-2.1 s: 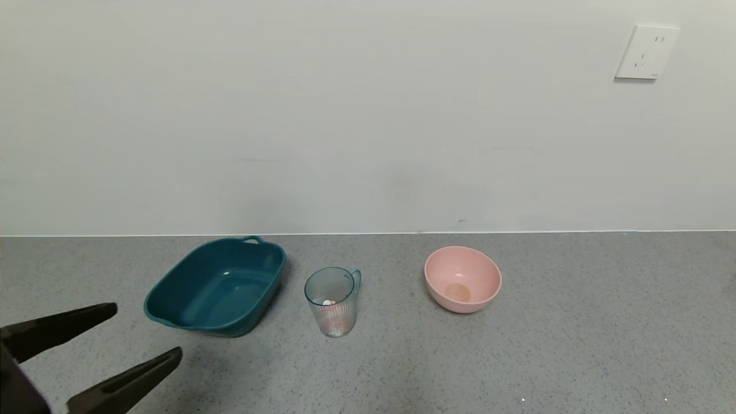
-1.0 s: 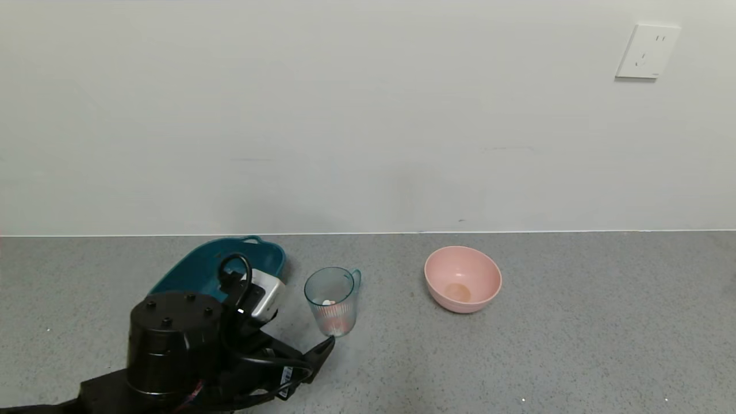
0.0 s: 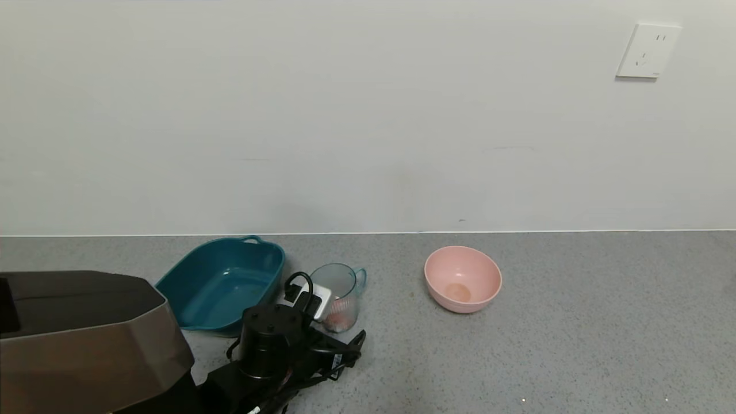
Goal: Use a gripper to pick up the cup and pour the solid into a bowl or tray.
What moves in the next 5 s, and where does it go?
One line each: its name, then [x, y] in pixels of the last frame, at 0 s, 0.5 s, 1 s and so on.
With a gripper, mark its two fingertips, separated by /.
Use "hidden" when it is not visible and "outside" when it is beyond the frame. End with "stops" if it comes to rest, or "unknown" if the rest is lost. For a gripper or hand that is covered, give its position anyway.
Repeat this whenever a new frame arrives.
clear blue cup with handle: [337, 297] [338, 295] [339, 293] [341, 291] [339, 287] [335, 281] [327, 272] [300, 243] [296, 210] [343, 201] [389, 209]
red and white candies: [338, 313] [339, 311] [340, 309] [342, 307] [340, 304] [336, 299] [328, 292] [302, 263] [296, 233] [337, 221] [378, 225]
robot's left gripper: [311, 312]/[359, 331] [311, 289]/[357, 305] [317, 279]/[362, 293] [320, 278]/[365, 293] [323, 279]/[360, 291] [323, 278]/[358, 290] [308, 262]/[345, 271] [278, 236]/[316, 242] [272, 194]/[312, 208] [325, 180]/[361, 201] [371, 192]/[399, 221]

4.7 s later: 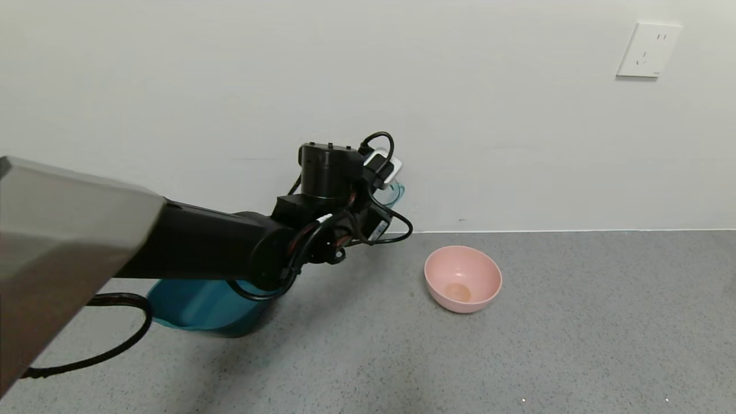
clear blue cup with handle: [371, 205] [398, 211] [400, 211] [402, 209] [409, 201] [422, 196] [438, 200] [445, 201] [449, 202] [444, 201] [436, 199]
red and white candies: [362, 223] [385, 224] [385, 220] [386, 214] [397, 207] [414, 205] [441, 223] [460, 274] [463, 290] stops
robot's left gripper: [351, 186]/[384, 210] [383, 196]/[405, 228] [398, 206]/[409, 241] [404, 184]/[406, 219] [415, 183]/[406, 216] [434, 178]/[416, 208] [454, 188]/[430, 214] [462, 193]/[433, 216] [466, 194]/[434, 214] [473, 195]/[438, 212] [461, 187]/[433, 212]

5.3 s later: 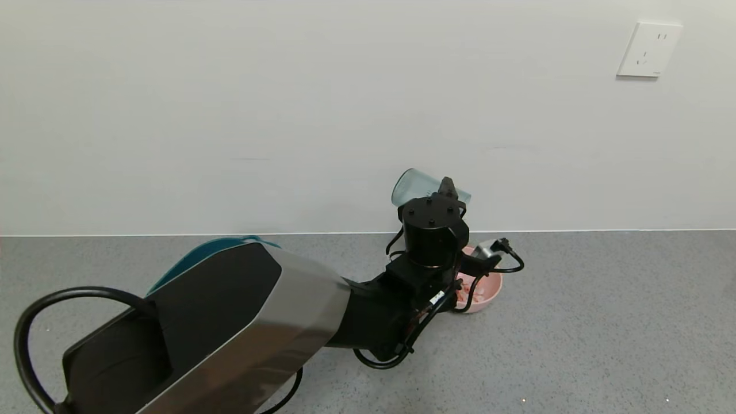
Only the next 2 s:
clear blue cup with handle: [430, 198] [399, 214] [368, 229] [344, 250] [325, 273]
robot's left gripper: [442, 182]/[426, 215] [405, 181]/[406, 220] [341, 202]/[363, 238] [304, 233]/[345, 259] [287, 261]/[334, 277]

